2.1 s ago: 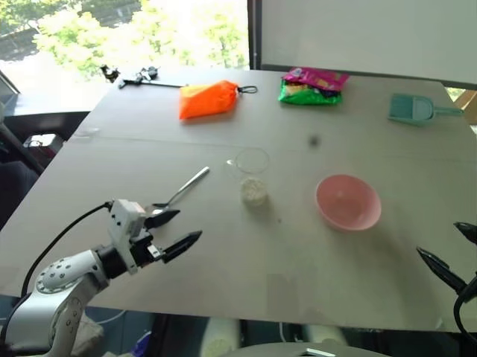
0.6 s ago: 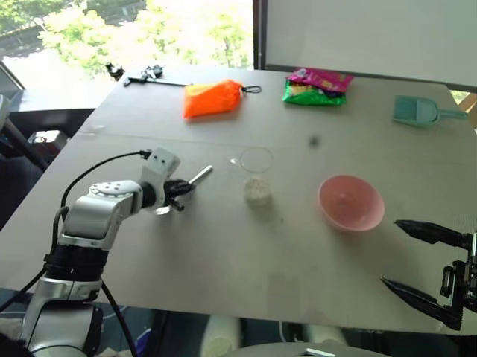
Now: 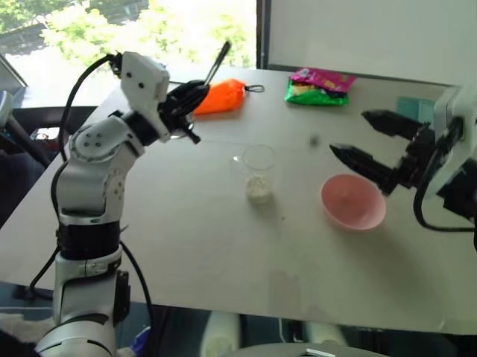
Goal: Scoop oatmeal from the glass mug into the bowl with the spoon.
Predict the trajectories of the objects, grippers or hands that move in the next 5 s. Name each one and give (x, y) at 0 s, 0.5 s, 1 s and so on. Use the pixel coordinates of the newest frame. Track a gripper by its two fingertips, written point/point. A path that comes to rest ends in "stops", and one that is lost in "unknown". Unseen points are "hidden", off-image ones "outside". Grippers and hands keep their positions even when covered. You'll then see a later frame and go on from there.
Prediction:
metal spoon: (198, 92) (254, 89) (259, 90) (287, 79) (313, 66) (325, 58) (324, 66) (313, 76) (302, 86) (293, 109) (284, 123)
glass mug of oatmeal: (252, 176) (252, 176) (252, 176) (252, 176) (252, 175) (253, 172) (254, 159) (258, 146) (262, 132) (268, 135) (272, 136)
left gripper: (206, 82)/(209, 87) (259, 82)/(262, 88) (263, 85)/(266, 91) (234, 131)/(245, 142) (220, 162)/(231, 172) (232, 154)/(237, 159) (235, 142)/(238, 146) (237, 129)/(240, 134) (240, 117)/(242, 121) (247, 119)/(249, 123) (250, 118)/(253, 123)
right gripper: (329, 146)/(361, 113) (274, 69)/(279, 65) (272, 70)/(277, 66) (307, 60)/(312, 56) (338, 49)/(343, 45) (351, 40)/(357, 36) (346, 48)/(351, 44) (330, 57)/(336, 53) (315, 67)/(320, 63) (299, 94)/(304, 91) (285, 111)/(290, 108)

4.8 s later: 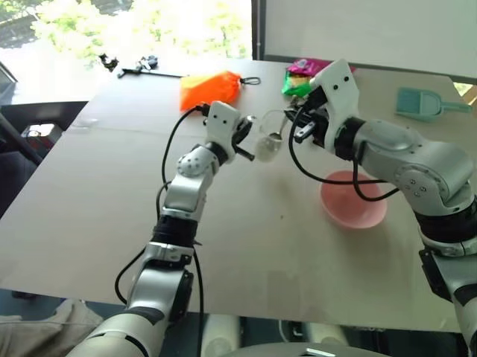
metal spoon: (283, 124) (284, 120) (288, 119) (292, 118) (301, 111) (327, 110) (354, 117) (373, 123) (381, 124) (404, 131) (423, 161)
glass mug of oatmeal: (271, 135) (274, 136) (277, 135) (277, 135) (278, 137) (293, 141) (310, 147) (319, 150) stops
left gripper: (249, 118)/(252, 123) (251, 118)/(255, 123) (255, 118)/(258, 123) (255, 118)/(259, 123) (256, 119)/(260, 124) (273, 120)/(276, 124) (293, 123)/(296, 128) (303, 126)/(306, 131) (303, 127)/(306, 132) (308, 129)/(311, 133) (306, 125)/(308, 129)
right gripper: (285, 112)/(289, 109) (286, 108)/(291, 105) (291, 106)/(295, 102) (297, 105)/(302, 101) (310, 95)/(315, 92) (343, 94)/(348, 90) (378, 101)/(382, 97) (399, 107)/(403, 103) (408, 109)/(413, 106) (432, 119)/(436, 115) (450, 149)/(453, 144)

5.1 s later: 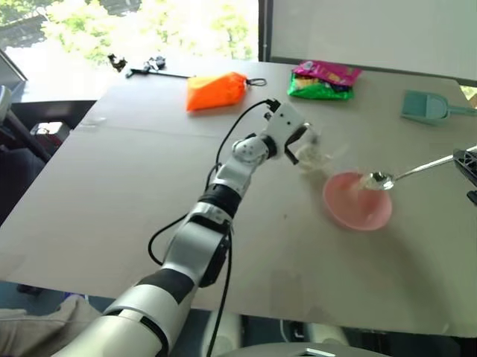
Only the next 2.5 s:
metal spoon: (427, 167) (413, 140) (399, 114) (349, 116) (298, 128) (247, 140)
glass mug of oatmeal: (320, 150) (314, 148) (308, 146) (288, 149) (264, 151) (241, 154)
left gripper: (306, 124)/(308, 128) (298, 123)/(300, 128) (291, 123)/(293, 127) (270, 128)/(272, 133) (244, 134)/(248, 139) (219, 141)/(223, 145)
right gripper: (453, 155)/(457, 150) (437, 125)/(441, 120) (420, 95)/(425, 91) (398, 132)/(410, 118) (381, 187)/(402, 163) (363, 243)/(393, 208)

